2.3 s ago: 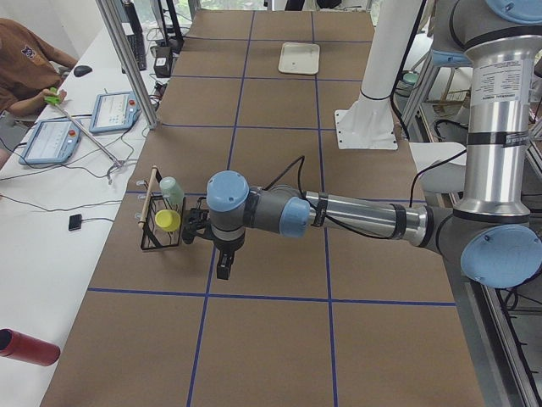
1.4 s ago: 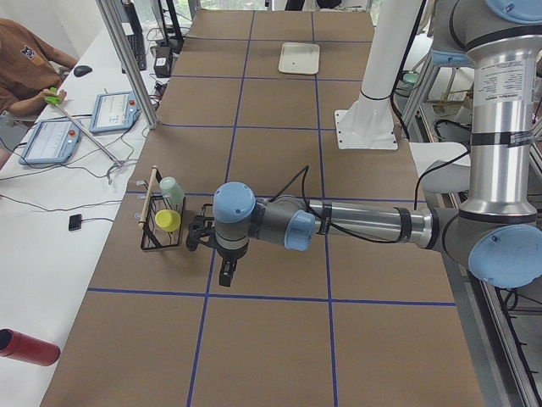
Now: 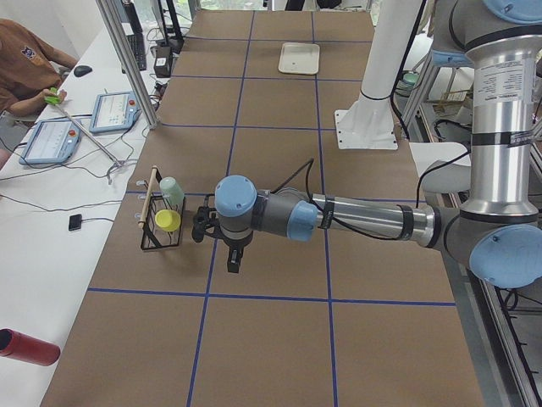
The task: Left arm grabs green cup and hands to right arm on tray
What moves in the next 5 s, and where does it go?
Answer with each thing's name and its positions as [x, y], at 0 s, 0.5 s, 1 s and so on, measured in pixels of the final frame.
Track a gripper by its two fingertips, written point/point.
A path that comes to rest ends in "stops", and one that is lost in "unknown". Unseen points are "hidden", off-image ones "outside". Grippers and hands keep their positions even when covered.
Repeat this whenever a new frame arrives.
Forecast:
robot's left gripper: [234, 264]/[240, 234] [215, 229]/[223, 204] [197, 214]/[207, 192] [180, 209]/[191, 189] [178, 199]/[187, 180] [180, 187]/[187, 170] [179, 188]/[185, 171] [177, 191]/[183, 175] [175, 193]/[181, 176] stops
robot's right gripper: [265, 8]/[263, 1] [264, 13]/[261, 6] [264, 16]/[260, 9] stops

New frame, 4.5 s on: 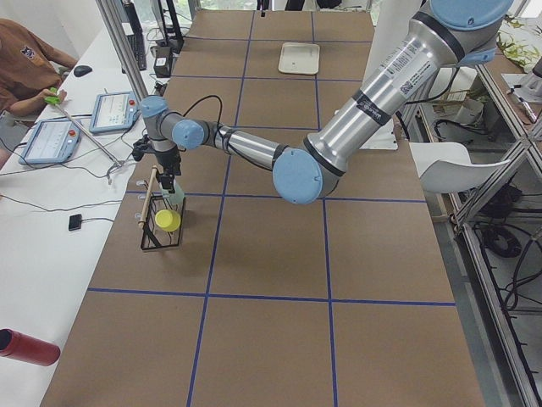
pale green cup: [172, 191] [172, 191] [172, 191] [170, 184] [168, 175] [170, 162] [191, 134] [232, 98] hidden hidden hidden
robot's left gripper: [173, 192]/[179, 176] [171, 193]/[177, 177] [170, 195]/[176, 179] [168, 194]/[174, 180] [163, 186]/[168, 175] [165, 165]/[170, 153] [191, 133]/[194, 121] [234, 99]/[233, 85] [251, 80]/[248, 65] [255, 74]/[253, 58] [264, 64]/[258, 49]
robot's right gripper: [263, 17]/[259, 11] [263, 18]/[259, 11] [263, 18]/[259, 11] [263, 18]/[259, 11] [263, 18]/[259, 11] [263, 18]/[258, 12] [263, 18]/[258, 12] [259, 25]/[255, 19] [257, 36]/[255, 34] [258, 40]/[259, 44] [264, 41]/[264, 49]

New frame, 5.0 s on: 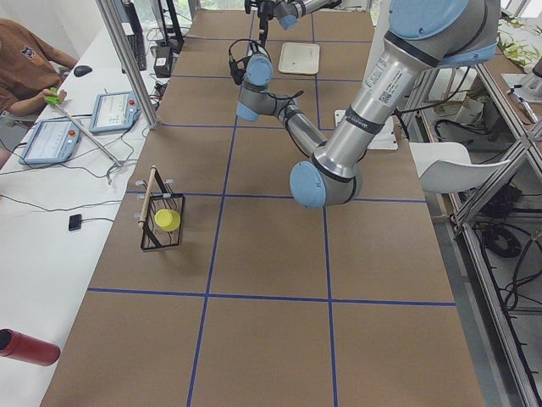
pale green cup: hidden hidden [269, 41] [271, 38] [272, 34] [274, 34] [275, 34] [277, 34] stops
robot's left gripper: [263, 65]/[258, 50] [271, 57]/[262, 43] [274, 54]/[264, 41] [276, 50]/[265, 38] [278, 46]/[267, 34] [279, 46]/[268, 34] [281, 46]/[270, 34] [283, 47]/[272, 35] [284, 47]/[273, 35] [286, 48]/[275, 36] [288, 48]/[277, 37]
robot's right gripper: [263, 41]/[264, 48] [272, 39]/[272, 51] [279, 37]/[281, 54] [279, 35]/[282, 54] [278, 37]/[281, 56] [277, 37]/[280, 57] [277, 38]/[280, 57] [276, 38]/[280, 57] [277, 36]/[280, 56] [281, 36]/[283, 51] [282, 41]/[283, 48]

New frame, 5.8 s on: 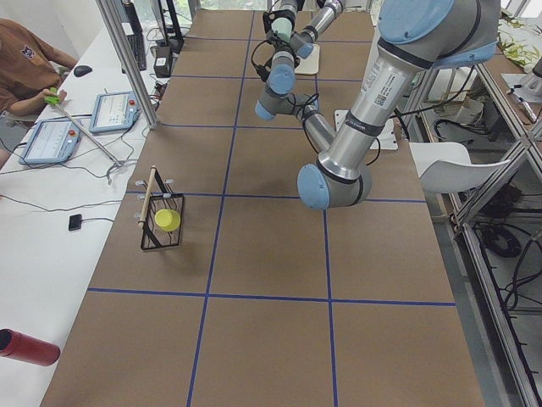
pale green cup: [282, 30] [280, 30] [276, 35] [272, 41] [269, 47] [279, 48] [289, 49] [298, 50] stops
robot's left gripper: [292, 50]/[276, 33] [281, 57]/[265, 39] [266, 75]/[253, 54] [251, 93]/[241, 71] [241, 107]/[233, 85] [238, 110]/[230, 88] [238, 110]/[230, 87] [238, 108]/[230, 86] [239, 107]/[230, 84] [236, 108]/[228, 85] [226, 119]/[222, 96]
robot's right gripper: [283, 41]/[283, 42] [281, 40]/[281, 40] [271, 42]/[271, 42] [264, 46]/[264, 46] [270, 46]/[270, 45] [289, 39]/[290, 39] [296, 40]/[296, 40] [298, 46]/[298, 45] [299, 48]/[299, 47] [296, 45]/[295, 40] [283, 27]/[284, 23]

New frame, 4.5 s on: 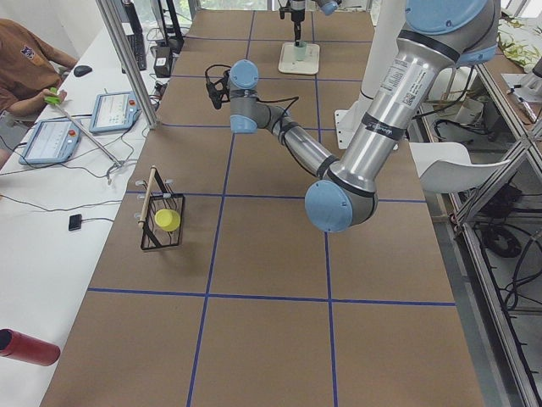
robot's left gripper: [236, 108]/[228, 86] [224, 123]/[221, 99] [201, 175]/[209, 153] [193, 219]/[205, 196] [210, 242]/[218, 215] [220, 263]/[227, 234] [239, 272]/[244, 242] [247, 278]/[252, 248] [246, 276]/[251, 246] [245, 272]/[251, 243] [250, 269]/[255, 239]
robot's right gripper: [295, 43]/[295, 39] [281, 26]/[282, 22] [266, 17]/[266, 11] [264, 7]/outside [263, 5]/outside [263, 5]/outside [270, 7]/outside [274, 9]/[272, 2] [273, 10]/[271, 3] stops

